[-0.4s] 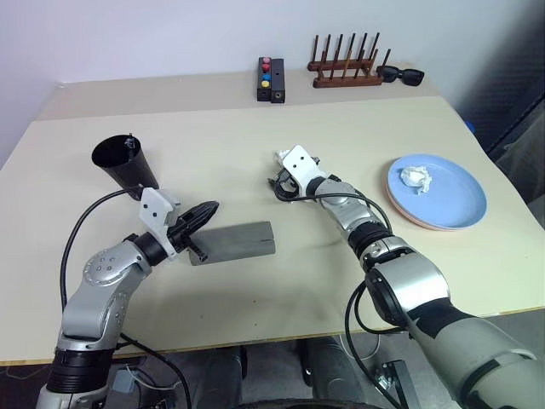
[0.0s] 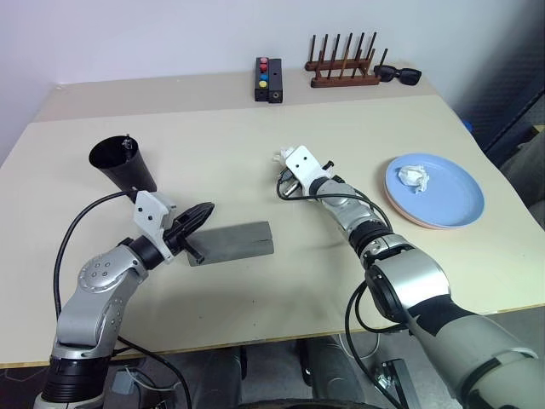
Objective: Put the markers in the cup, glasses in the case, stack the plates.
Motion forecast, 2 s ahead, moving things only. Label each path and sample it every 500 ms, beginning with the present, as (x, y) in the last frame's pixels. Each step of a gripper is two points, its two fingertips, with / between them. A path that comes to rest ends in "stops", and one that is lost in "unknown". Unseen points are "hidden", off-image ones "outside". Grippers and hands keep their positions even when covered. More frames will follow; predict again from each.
crumpled white tissue: (285, 157) (341, 135) (416, 158) (424, 160) (431, 161)
left gripper: (214, 204)/(213, 206) (215, 204)/(215, 207) (235, 200)/(234, 203) (170, 213)/(169, 216) (118, 224)/(118, 227)
right gripper: (284, 159)/(289, 156) (339, 140)/(344, 136) (414, 165)/(420, 161) (369, 179)/(384, 162) (333, 190)/(356, 164)

